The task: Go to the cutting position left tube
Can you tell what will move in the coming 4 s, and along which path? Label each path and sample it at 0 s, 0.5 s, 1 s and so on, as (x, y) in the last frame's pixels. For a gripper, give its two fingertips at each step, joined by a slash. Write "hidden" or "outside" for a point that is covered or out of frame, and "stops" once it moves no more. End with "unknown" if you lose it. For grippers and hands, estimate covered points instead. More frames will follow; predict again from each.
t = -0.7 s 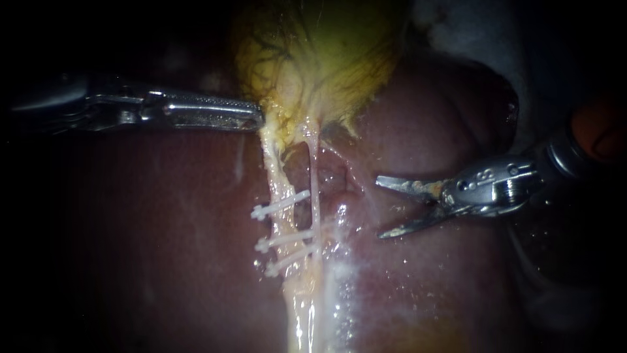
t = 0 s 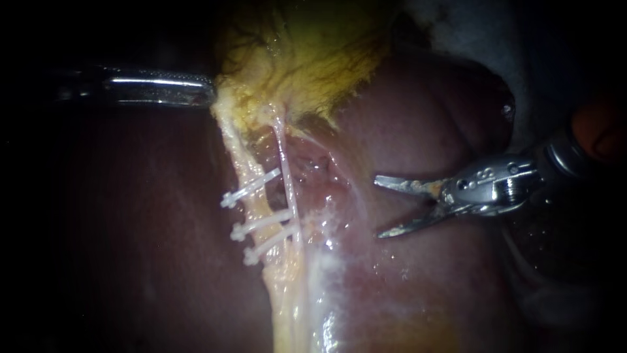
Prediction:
left gripper: (216, 87)/(214, 101) (221, 88)/(219, 102) (225, 89)/(223, 103) stops
right gripper: (374, 180)/(377, 236) (338, 171)/(358, 220) (306, 174)/(334, 218) (281, 195)/(305, 238) (277, 192)/(295, 232) (269, 191)/(283, 228) (252, 202)/(265, 236) (217, 216)/(244, 250) (208, 223)/(233, 257)

